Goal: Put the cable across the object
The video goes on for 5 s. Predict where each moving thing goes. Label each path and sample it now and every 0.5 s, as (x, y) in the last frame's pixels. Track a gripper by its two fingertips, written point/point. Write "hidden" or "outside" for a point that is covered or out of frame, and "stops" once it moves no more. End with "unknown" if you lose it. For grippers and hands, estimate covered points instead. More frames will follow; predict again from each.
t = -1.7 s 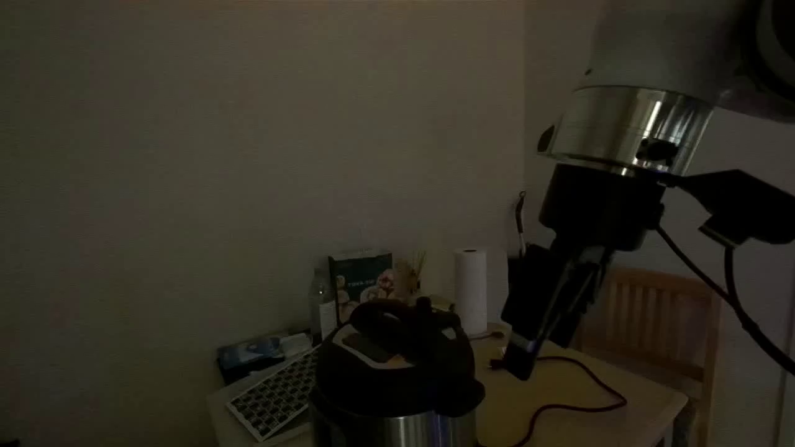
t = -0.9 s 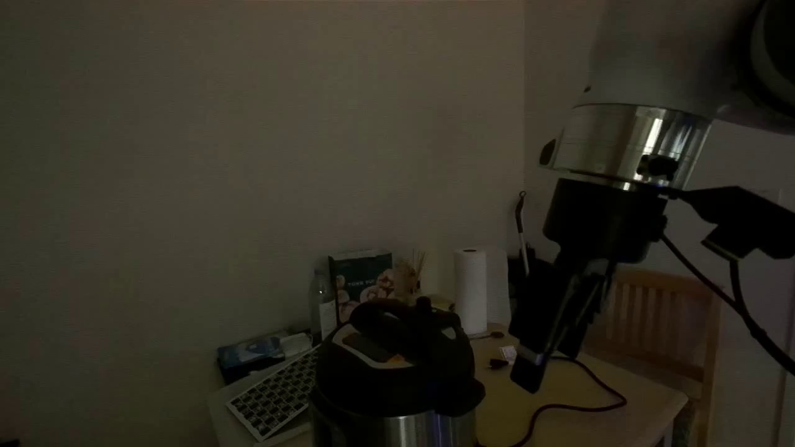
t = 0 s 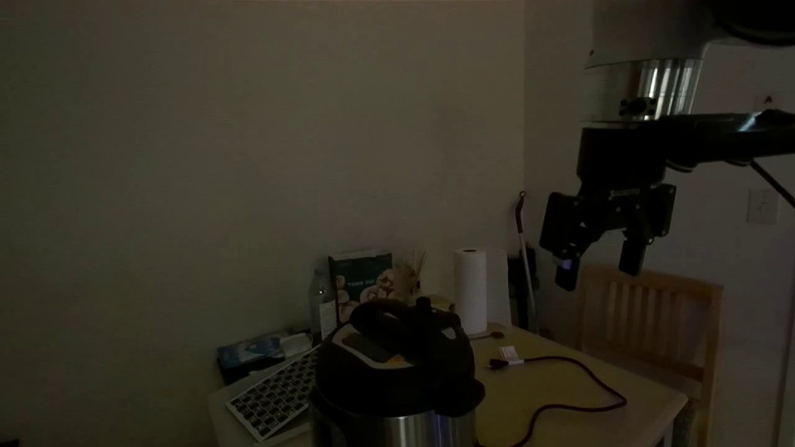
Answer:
gripper: (627, 273)/(568, 287) (631, 274)/(574, 288) (653, 266)/(614, 283) (647, 267)/(610, 282) (649, 257)/(614, 276) (629, 247)/(603, 272) (624, 248)/(599, 274) (613, 244)/(601, 270) (595, 250)/(585, 272) (592, 250)/(583, 271) (565, 258)/(562, 277)

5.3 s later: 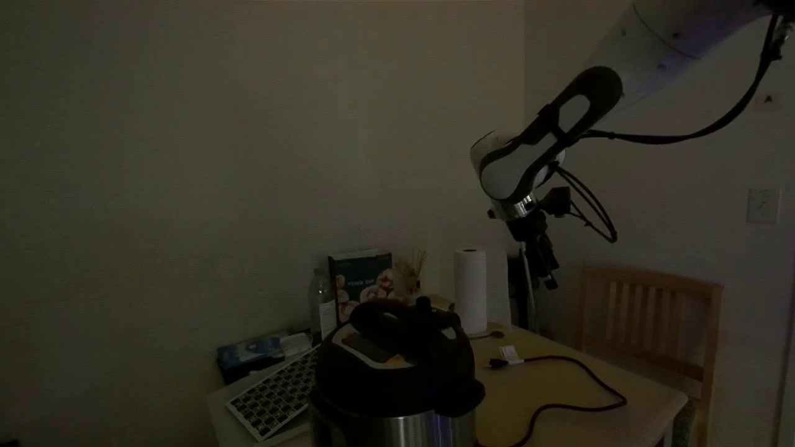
gripper: (555, 269)/(553, 288) (552, 272)/(550, 290) (543, 289)/(544, 307) (540, 294)/(542, 311) (538, 297)/(541, 314) (535, 304)/(541, 319) (536, 306)/(542, 321) (518, 331)/(533, 342) (517, 335)/(533, 346) (509, 359)/(526, 367) (511, 368)/(525, 375)

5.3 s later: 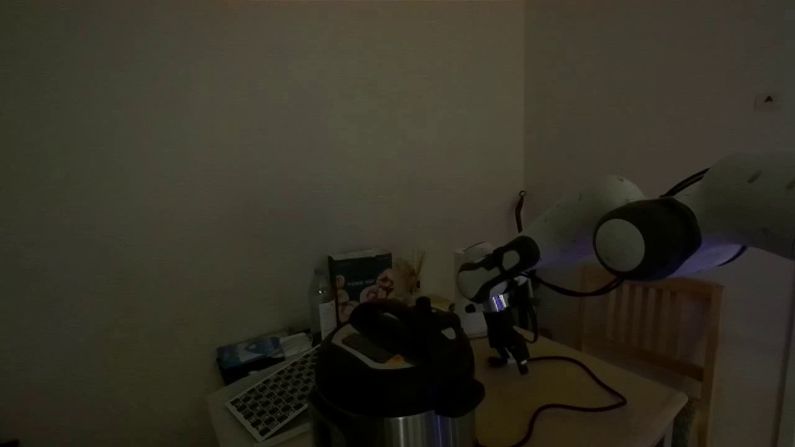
black power cable with plug: (559, 391) (558, 390) (557, 390) (556, 390) (556, 390) (556, 390) (560, 391) (564, 394) (556, 386) (542, 373) (528, 360)
gripper: (509, 366)/(525, 374) (505, 362)/(523, 371) (504, 356)/(521, 364) (503, 348)/(520, 357) (500, 355)/(518, 364) (504, 359)/(522, 368) (511, 363)/(524, 369) (520, 367)/(525, 369) (522, 368)/(525, 369) (504, 341)/(506, 343) (467, 309)/(468, 311)

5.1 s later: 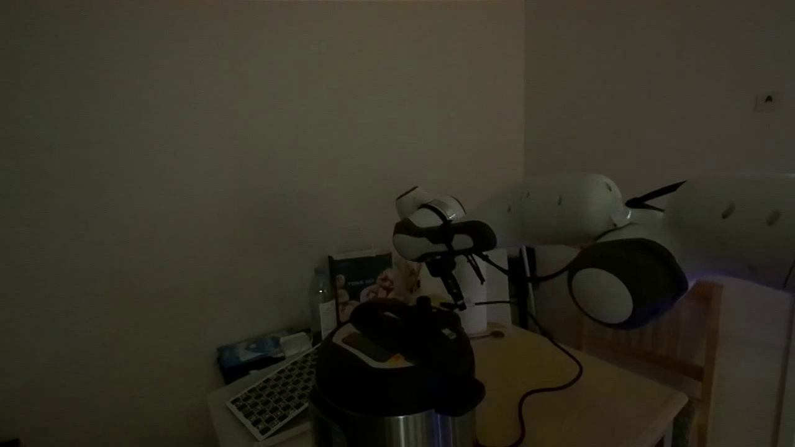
black power cable with plug: (524, 356) (513, 346) (502, 335) (492, 325) (477, 318) (461, 309) (451, 309) (438, 315) (424, 322) (411, 329) (407, 337)
gripper: (463, 307)/(464, 310) (450, 303)/(451, 305) (415, 273)/(415, 276) (416, 266)/(416, 270) (407, 256)/(406, 260) (363, 234)/(362, 239) (360, 241)/(359, 245) (317, 266)/(318, 271) (311, 270)/(311, 275) (285, 281)/(284, 288) (284, 307)/(281, 314)

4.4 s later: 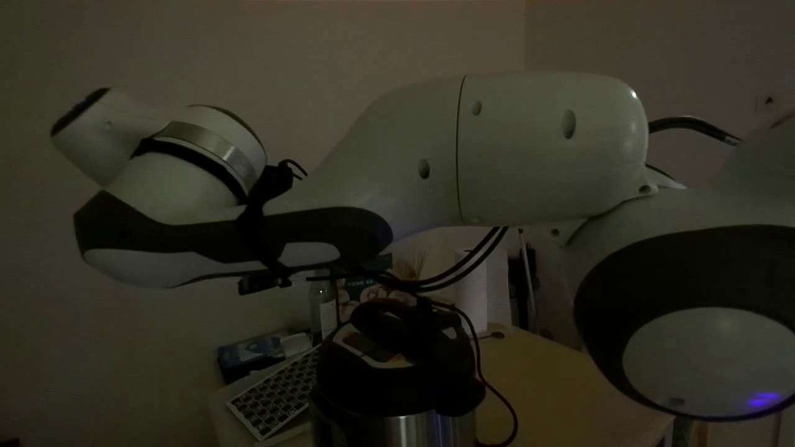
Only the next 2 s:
black power cable with plug: (412, 328) (405, 336) (412, 343) stops
gripper: (288, 277)/(287, 283) (282, 301)/(279, 308) (291, 329)/(290, 335) (293, 337)/(295, 351) (289, 303)/(296, 336)

